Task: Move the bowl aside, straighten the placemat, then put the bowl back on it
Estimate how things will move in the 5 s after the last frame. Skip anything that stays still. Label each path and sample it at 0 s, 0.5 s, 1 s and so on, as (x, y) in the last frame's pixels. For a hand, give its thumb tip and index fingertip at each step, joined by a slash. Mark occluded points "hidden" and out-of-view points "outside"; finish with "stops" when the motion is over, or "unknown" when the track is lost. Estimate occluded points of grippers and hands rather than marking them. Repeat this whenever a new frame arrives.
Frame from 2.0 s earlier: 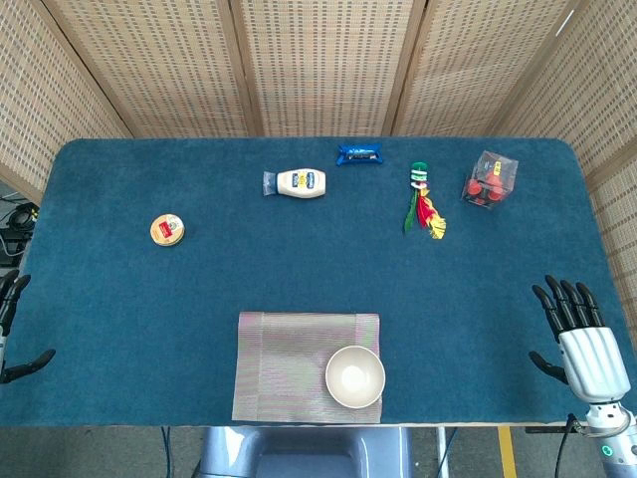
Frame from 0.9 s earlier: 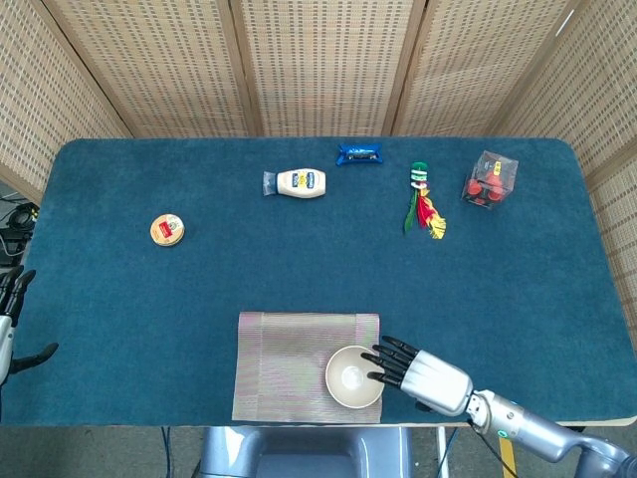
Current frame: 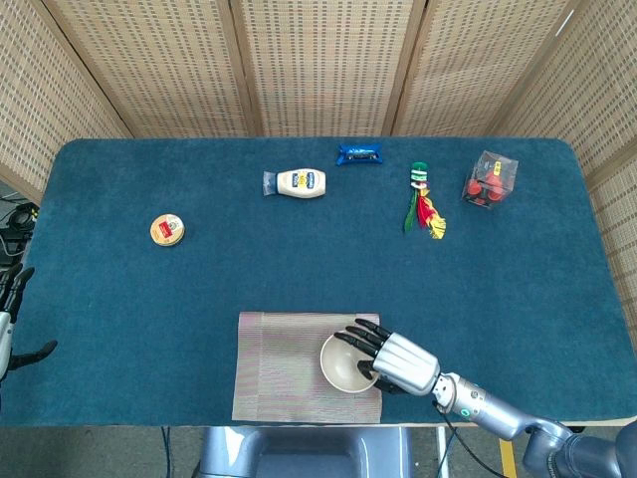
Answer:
cream bowl: (350, 362) (411, 263) (464, 243) (463, 253) stops
left robot hand: (56, 343)/(33, 269) (57, 344)/(34, 270) (56, 343)/(33, 268) (60, 342)/(38, 268) (122, 373)/(134, 322) (174, 399)/(203, 370) (211, 405)/(241, 389) (230, 406)/(257, 400) (237, 403)/(264, 396) (244, 402)/(271, 395) (247, 401)/(274, 392)
right robot hand: (376, 384)/(366, 375) (423, 296)/(420, 287) (470, 272)/(469, 263) (476, 293)/(467, 229) (509, 329)/(514, 263) (524, 345)/(535, 279) (525, 344)/(537, 277) stops

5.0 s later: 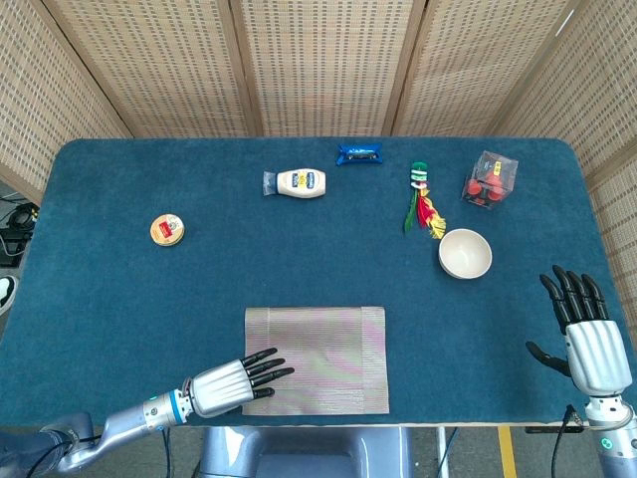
beige woven placemat: (316, 361) (317, 361) (318, 358) (318, 359) (318, 356) (317, 343) (303, 313) (269, 285) (262, 261) (268, 261) (268, 259)
left robot hand: (247, 401)/(274, 392) (251, 401)/(278, 391) (255, 398)/(278, 388) (260, 397)/(276, 388) (267, 375)/(277, 366) (262, 313)/(266, 305) (217, 242)/(217, 231) (162, 218)/(161, 208) (175, 214)/(169, 191) (182, 228)/(161, 163) (148, 235)/(126, 167)
right robot hand: (527, 344)/(541, 276) (527, 344)/(541, 276) (527, 344)/(541, 276) (527, 344)/(541, 276) (526, 344)/(540, 276) (523, 346)/(537, 278) (522, 347)/(535, 279) (521, 348)/(532, 282) (521, 348)/(532, 282) (520, 348)/(529, 281) (502, 345)/(502, 281)

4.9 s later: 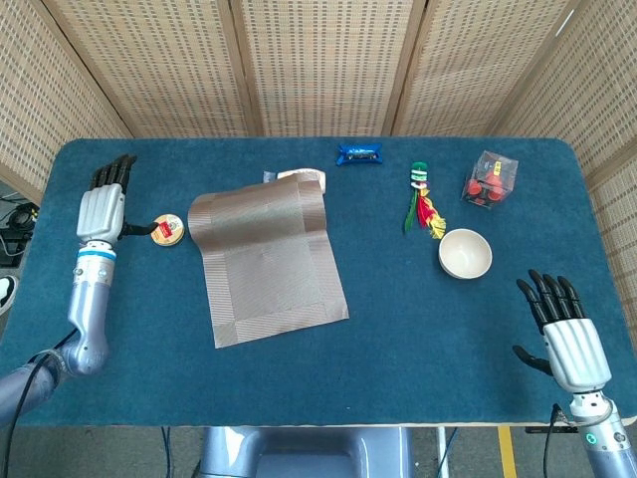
beige woven placemat: (268, 259) (268, 259) (268, 259) (268, 259) (268, 259) (268, 259) (268, 263) (288, 295) (340, 342) (362, 331) (346, 317)
left robot hand: (157, 225)/(135, 157) (112, 277)/(88, 207) (80, 313)/(53, 241) (74, 321)/(45, 247) (74, 320)/(44, 246) (76, 321)/(47, 246) (78, 322)/(51, 247) (85, 326)/(61, 252) (93, 332)/(73, 257) stops
right robot hand: (514, 348)/(518, 281) (456, 335)/(440, 281) (403, 326)/(374, 283) (361, 322)/(332, 285) (349, 320)/(320, 286) (342, 314)/(317, 281) (332, 314)/(318, 296) (359, 344)/(347, 333) (431, 378)/(417, 367) (444, 342)/(430, 328) (414, 298)/(398, 283)

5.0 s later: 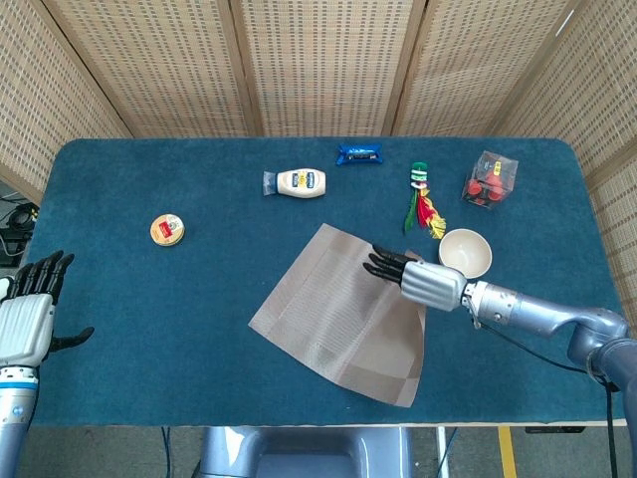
beige woven placemat: (346, 317) (363, 315) (372, 314) stops
left robot hand: (93, 330)/(73, 255) (94, 330)/(76, 256) (104, 328)/(92, 256) (146, 325)/(154, 268) (210, 326)/(237, 292) (246, 323)/(276, 300) (264, 321)/(292, 307) (274, 323)/(301, 309) (278, 325)/(302, 312) (279, 330)/(298, 319) (282, 330)/(295, 321)
right robot hand: (414, 298)/(398, 283) (433, 277)/(402, 251) (473, 271)/(437, 229) (520, 301)/(502, 241) (526, 334)/(529, 266) (529, 333)/(534, 266) (530, 332)/(538, 265) (530, 332)/(538, 265) stops

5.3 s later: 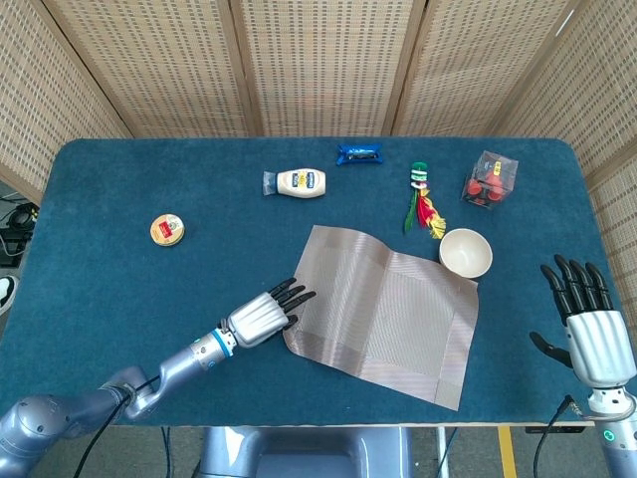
beige woven placemat: (376, 314) (354, 314) (323, 321) (313, 332) (310, 336) (300, 340) (289, 343) (284, 344) stops
left robot hand: (284, 329)/(296, 320) (250, 318)/(261, 309) (216, 342)/(228, 333) (213, 376)/(226, 367) (212, 387)/(226, 378) (200, 391)/(214, 382) (189, 389)/(203, 380) (166, 392)/(204, 349) (121, 350)/(133, 285) (97, 324)/(89, 252) (93, 319)/(82, 247)
right robot hand: (530, 335)/(542, 267) (529, 337)/(540, 270) (527, 340)/(537, 274) (527, 341)/(536, 275) (527, 341)/(536, 276) (528, 341)/(537, 276) (529, 341)/(538, 275) (530, 339)/(538, 273) (520, 322)/(519, 258) (497, 305)/(488, 254) (472, 287)/(467, 264)

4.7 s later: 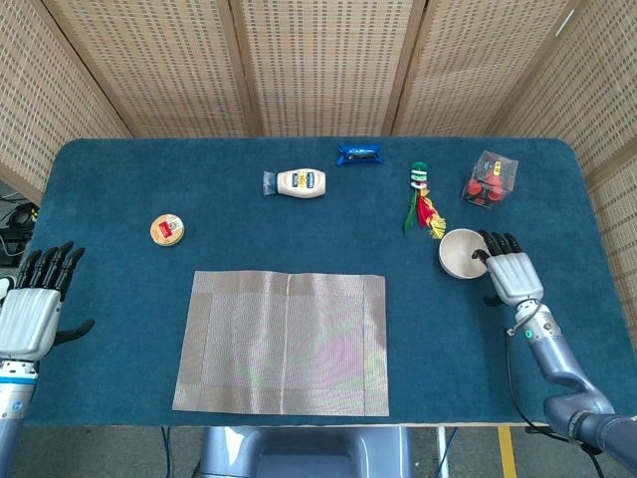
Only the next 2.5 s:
cream bowl: (465, 254) (463, 249) (402, 271) (338, 315) (298, 343) (286, 348)
right robot hand: (485, 299)/(474, 256) (464, 279)/(462, 269) (413, 302)/(409, 293) (353, 338)/(342, 328) (315, 360)/(299, 350) (303, 363)/(287, 354)

